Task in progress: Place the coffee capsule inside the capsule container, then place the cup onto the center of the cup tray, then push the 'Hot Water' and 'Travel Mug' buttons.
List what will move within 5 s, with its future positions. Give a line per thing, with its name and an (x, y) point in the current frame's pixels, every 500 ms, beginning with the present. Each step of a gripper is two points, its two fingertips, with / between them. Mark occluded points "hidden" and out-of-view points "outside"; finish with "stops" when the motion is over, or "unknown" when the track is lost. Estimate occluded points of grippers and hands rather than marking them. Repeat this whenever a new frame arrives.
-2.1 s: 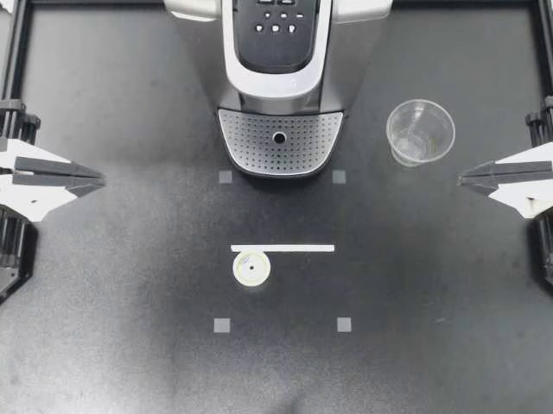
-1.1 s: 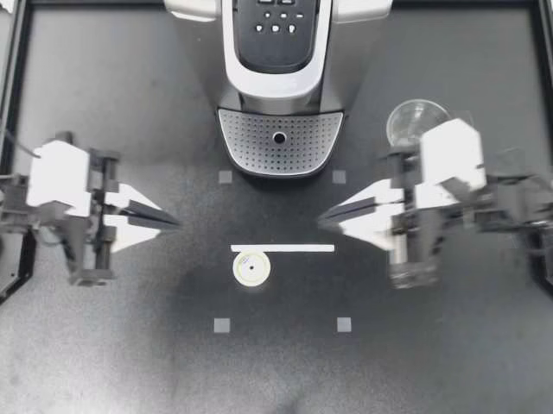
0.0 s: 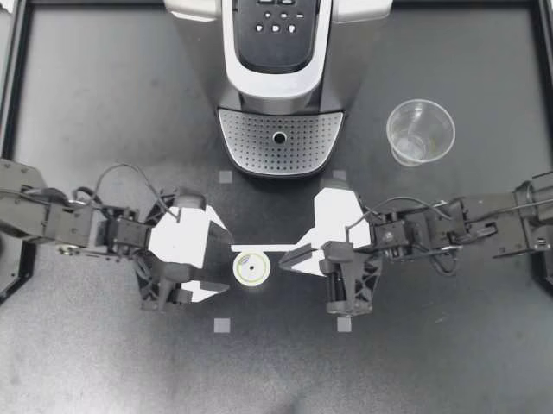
white coffee capsule: (251, 268) (251, 268) (252, 268) (252, 267) (251, 266) (241, 259) (231, 252) stops
coffee machine lid with silver handle: (276, 46) (276, 46) (276, 46) (276, 46) (276, 46) (276, 46) (276, 46) (276, 45) (276, 40) (276, 22) (276, 18)
robot's left gripper: (236, 238)/(227, 296) (247, 242)/(238, 298) (255, 241)/(247, 296) (263, 241)/(255, 296) (265, 245)/(258, 292) (262, 248)/(256, 287) (240, 235)/(235, 276) stops
robot's right gripper: (284, 263)/(284, 259) (276, 265)/(276, 261) (275, 266)/(275, 263) (272, 266)/(272, 263) (269, 266)/(269, 263) (269, 263)/(269, 260) (294, 180)/(295, 177) (305, 109)/(306, 106) (311, 80)/(311, 77) (311, 26)/(312, 22) outside

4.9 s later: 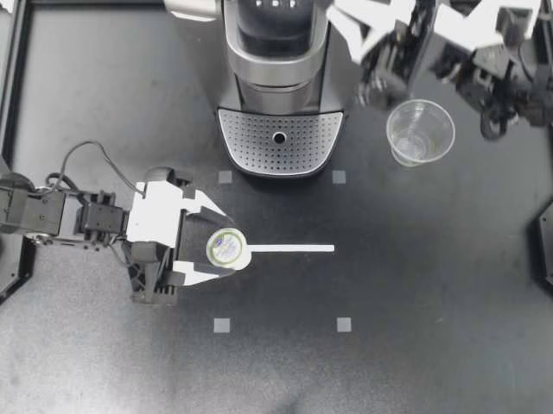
white coffee capsule: (229, 249) (233, 248) (237, 201) (242, 142) (252, 110) (262, 97) (267, 88) (270, 86) (274, 79) (274, 79) hidden
coffee machine lid with silver handle: (276, 19) (276, 12) stops
robot's left gripper: (237, 232)/(232, 274) (241, 230)/(236, 273) (250, 226)/(242, 270) (254, 139)/(243, 189) (264, 82)/(254, 130) (274, 74)/(264, 120) (276, 64)/(268, 110) (282, 53)/(270, 120) (266, 69)/(261, 142) (189, 130)/(190, 211) (169, 153)/(165, 230)

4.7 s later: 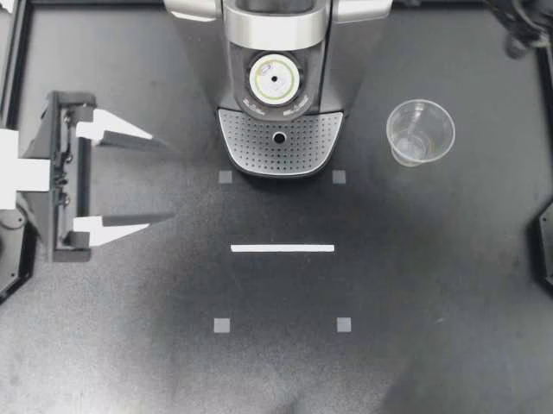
coffee machine lid with silver handle: (276, 8) (276, 15) (276, 24) (276, 40) (276, 45) stops
clear plastic cup: (420, 133) (420, 133) (420, 133) (420, 133) (420, 133) (420, 133) (420, 133) (420, 133) (413, 134) (401, 135) (390, 136)
robot's left gripper: (174, 145)/(171, 223) (169, 152)/(164, 229) (168, 149)/(165, 225) (168, 149)/(164, 225) (167, 150)/(164, 225) (167, 156)/(162, 229) (166, 158)/(161, 230) stops
robot's right gripper: outside outside outside (298, 13)/(300, 10) (325, 35)/(326, 33) (438, 108)/(439, 107) (478, 134)/(482, 135) (463, 132)/(483, 138) (451, 127)/(472, 134) (451, 130)/(463, 133) (442, 128)/(442, 128)

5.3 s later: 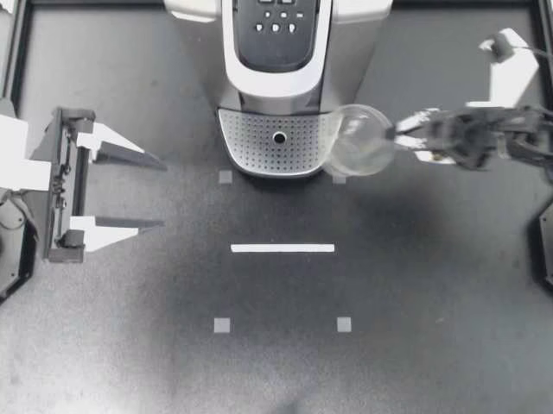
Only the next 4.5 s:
clear plastic cup: (357, 141) (308, 129) (292, 123) (287, 120) stops
robot's left gripper: (165, 162)/(159, 232) (154, 160)/(148, 231) (150, 161)/(144, 231) (151, 162)/(145, 232) (150, 163)/(144, 232) (150, 163)/(144, 232) (151, 165)/(144, 235) (151, 165)/(144, 216) (156, 168)/(150, 208) (162, 170)/(156, 211)
robot's right gripper: (393, 132)/(393, 132) (343, 120)/(343, 120) (325, 117)/(326, 117) (321, 113)/(323, 113) (313, 111)/(328, 115) (325, 105)/(340, 109) (354, 138)/(364, 131) (355, 206)/(352, 182) (388, 191)/(387, 163) (374, 204)/(372, 177)

